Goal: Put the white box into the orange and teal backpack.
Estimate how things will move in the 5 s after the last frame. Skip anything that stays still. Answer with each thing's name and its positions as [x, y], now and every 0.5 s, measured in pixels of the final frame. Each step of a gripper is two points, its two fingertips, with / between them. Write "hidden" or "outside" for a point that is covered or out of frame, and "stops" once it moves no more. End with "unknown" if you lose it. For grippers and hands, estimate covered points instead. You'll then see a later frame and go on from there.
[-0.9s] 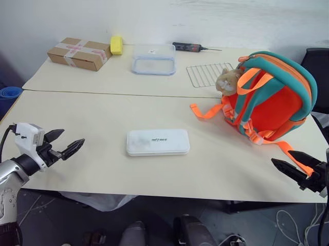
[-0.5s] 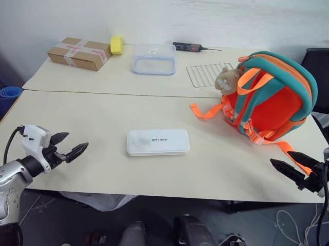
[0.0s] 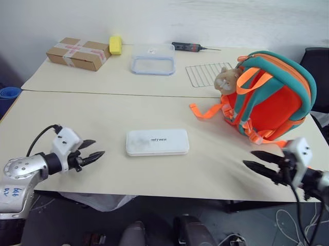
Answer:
white box: [158, 142] [158, 142] [159, 141] [161, 141] [162, 139] [164, 136] [168, 112] [162, 86] [138, 71] [133, 58] [155, 48]
orange and teal backpack: [270, 96] [270, 96] [270, 96] [270, 96] [270, 96] [270, 96] [270, 96] [270, 96] [267, 89] [256, 94] [235, 112]
beige plush keychain: [229, 82] [229, 82] [229, 82] [229, 82] [229, 82] [229, 82] [229, 82] [229, 82] [229, 72] [217, 84] [196, 115]
left gripper: [96, 141]/[105, 152] [118, 142]/[120, 143] [121, 139]/[123, 140] [123, 137]/[126, 136] [140, 139]/[143, 136] [153, 141]/[157, 137] [153, 122]/[156, 120] [147, 101]/[151, 99] [129, 90]/[133, 87] [125, 81]/[128, 77] [138, 77]/[142, 73]
right gripper: [250, 152]/[242, 161] [205, 142]/[203, 144] [202, 142]/[200, 144] [199, 142]/[197, 144] [198, 142]/[196, 145] [196, 143]/[195, 146] [242, 130]/[229, 134] [254, 112]/[233, 115] [240, 97]/[223, 99] [228, 106]/[217, 109] [232, 139]/[226, 144]

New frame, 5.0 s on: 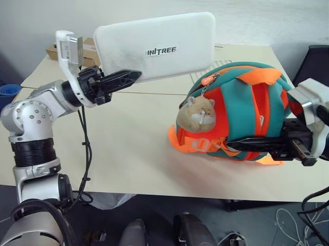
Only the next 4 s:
white box: [155, 48] [178, 70] [200, 92] [222, 107] hidden hidden hidden hidden hidden
orange and teal backpack: [235, 112] [235, 111] [235, 110] [236, 110] [237, 114] [239, 118] [239, 120] [237, 122] [236, 122]
beige plush keychain: [196, 115] [193, 115] [189, 116] [187, 115] [183, 105] [184, 91] [177, 74] [166, 95] [166, 128]
left gripper: [138, 77]/[142, 73] [160, 89]/[162, 89] [181, 101]/[182, 106] [201, 106]/[201, 115] [186, 90]/[191, 109] [175, 76]/[182, 101] [173, 64]/[175, 82] [163, 90]/[162, 100] [162, 126]/[161, 132]
right gripper: [232, 139]/[226, 144] [227, 137]/[220, 142] [221, 136]/[215, 140] [215, 136]/[208, 140] [212, 141]/[206, 145] [212, 148]/[206, 151] [222, 150]/[216, 153] [229, 152]/[223, 155] [232, 152]/[227, 155]

